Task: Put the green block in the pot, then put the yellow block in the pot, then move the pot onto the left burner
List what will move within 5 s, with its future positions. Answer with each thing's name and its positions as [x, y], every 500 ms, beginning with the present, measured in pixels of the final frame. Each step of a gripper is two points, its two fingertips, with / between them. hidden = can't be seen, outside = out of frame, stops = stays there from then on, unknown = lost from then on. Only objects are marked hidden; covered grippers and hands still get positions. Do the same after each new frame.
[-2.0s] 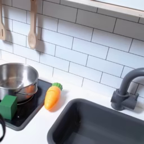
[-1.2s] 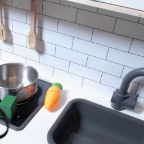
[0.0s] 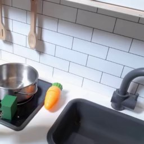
green block: [8, 107] [8, 107] [8, 107] [8, 107] [8, 107] [8, 107] [8, 107] [8, 107] [7, 108] [11, 112] [9, 93]
gripper: outside outside outside/[2, 123] outside/[2, 123] outside/[7, 119] outside/[12, 120] outside/[17, 114] outside/[20, 112] [4, 110]/[15, 111] [9, 115]/[19, 116] [10, 95]/[21, 96]

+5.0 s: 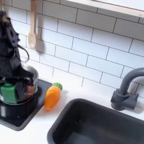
green block: [9, 93] [6, 73] [3, 79] [4, 85] [3, 87] [3, 88] [2, 89] [2, 89] [1, 87] hidden hidden
steel pot: [16, 83] [16, 83] [16, 83] [13, 83] [12, 84] [12, 85] [11, 85] [11, 85] [7, 84] [1, 76] [2, 75]
gripper: [10, 95]/[21, 96] [4, 71]/[15, 71] [2, 80]/[11, 80] outside/[13, 86] outside/[14, 83] outside/[8, 74] outside outside outside outside outside

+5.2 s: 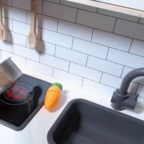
steel pot: [3, 76] [9, 95] [10, 96] stops
gripper: outside outside outside outside outside/[1, 75] outside outside outside/[2, 82] outside/[4, 83] outside/[5, 83] outside/[5, 84]

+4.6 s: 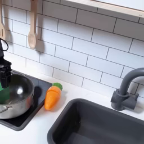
green block: [2, 93] [2, 94] [2, 94] [2, 94] [2, 94] [3, 95] [7, 96] [7, 93] [6, 91] [3, 89] [2, 88]
steel pot: [10, 96] [11, 96] [11, 97] [11, 97] [11, 97] [13, 97] [17, 97] [17, 94] [15, 91] [12, 89] [10, 88]
gripper: outside/[5, 83] outside/[6, 85] outside/[6, 86] outside/[3, 85] outside/[1, 84] outside outside outside outside outside outside

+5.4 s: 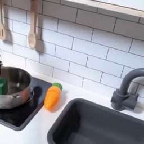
green block: [2, 88] [2, 88] [2, 88] [2, 88] [2, 88] [2, 88] [2, 88] [4, 88] [5, 88] stops
steel pot: [9, 88] [9, 88] [9, 88] [9, 88] [9, 88] [9, 88] [9, 88] [12, 88] [12, 88] stops

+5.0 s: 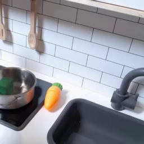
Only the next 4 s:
green block: [5, 88] [5, 88] [5, 88] [6, 89] [6, 91] [6, 91] [7, 91] [7, 91] [9, 92]
steel pot: [13, 88] [13, 88] [13, 88] [15, 90] [17, 91] [17, 91] [18, 91] [18, 91] [21, 92]
gripper: outside outside outside outside outside outside outside outside/[3, 73] outside/[10, 79]

